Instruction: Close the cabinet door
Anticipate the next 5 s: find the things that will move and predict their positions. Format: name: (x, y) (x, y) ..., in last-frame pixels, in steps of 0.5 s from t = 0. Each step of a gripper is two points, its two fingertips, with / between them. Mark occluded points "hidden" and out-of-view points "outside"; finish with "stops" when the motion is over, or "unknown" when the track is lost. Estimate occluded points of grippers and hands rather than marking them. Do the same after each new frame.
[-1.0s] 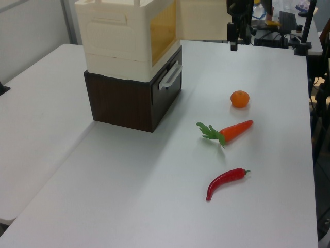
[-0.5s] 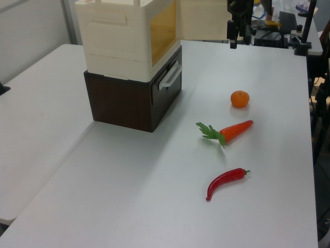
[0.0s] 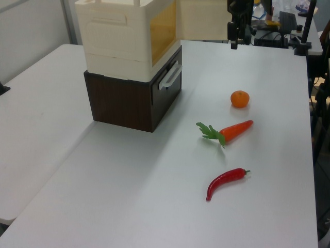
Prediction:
cream cabinet door: (212, 18) (212, 18) (212, 18) (212, 18) (212, 18) (212, 18) (212, 21) (192, 29) (172, 34) (167, 34) (167, 34)
gripper: (242, 40)/(235, 50) (239, 47)/(238, 48) (236, 39)/(236, 39) (232, 3)/(232, 4) outside outside (220, 4)/(220, 4) (199, 10)/(198, 10) (176, 13)/(175, 13) (176, 16)/(175, 16) (195, 39)/(194, 40)

